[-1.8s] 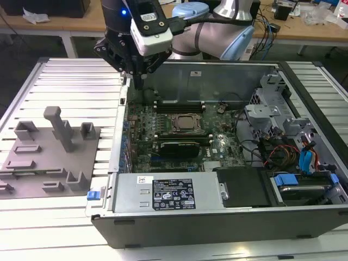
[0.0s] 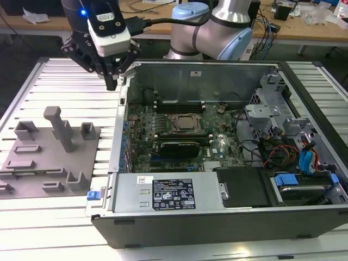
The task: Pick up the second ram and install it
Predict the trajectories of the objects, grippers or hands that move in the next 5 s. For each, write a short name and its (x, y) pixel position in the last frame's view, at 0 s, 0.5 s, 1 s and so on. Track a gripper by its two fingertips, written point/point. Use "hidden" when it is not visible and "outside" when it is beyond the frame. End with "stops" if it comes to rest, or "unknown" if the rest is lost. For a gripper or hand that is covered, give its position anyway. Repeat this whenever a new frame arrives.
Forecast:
black two-finger robot gripper: (109, 90)/(113, 90) (100, 91)/(104, 91) (91, 91)/(95, 91) (82, 91)/(86, 91) (73, 92)/(77, 92) (64, 92)/(68, 92) (56, 93)/(60, 93) (48, 93)/(52, 93) (41, 93)/(45, 93) (34, 93)/(38, 93) (28, 94)/(32, 93)

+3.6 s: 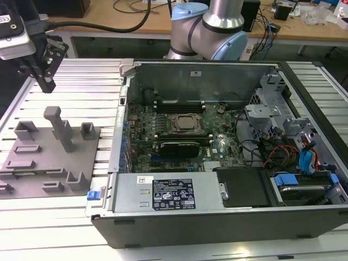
black two-finger robot gripper: (46, 93)/(50, 93) (40, 93)/(43, 93) (33, 94)/(37, 93) (27, 94)/(30, 93) (20, 94)/(24, 94) (12, 95)/(16, 95) (5, 96)/(9, 96) (1, 97)/(4, 97) outside outside outside

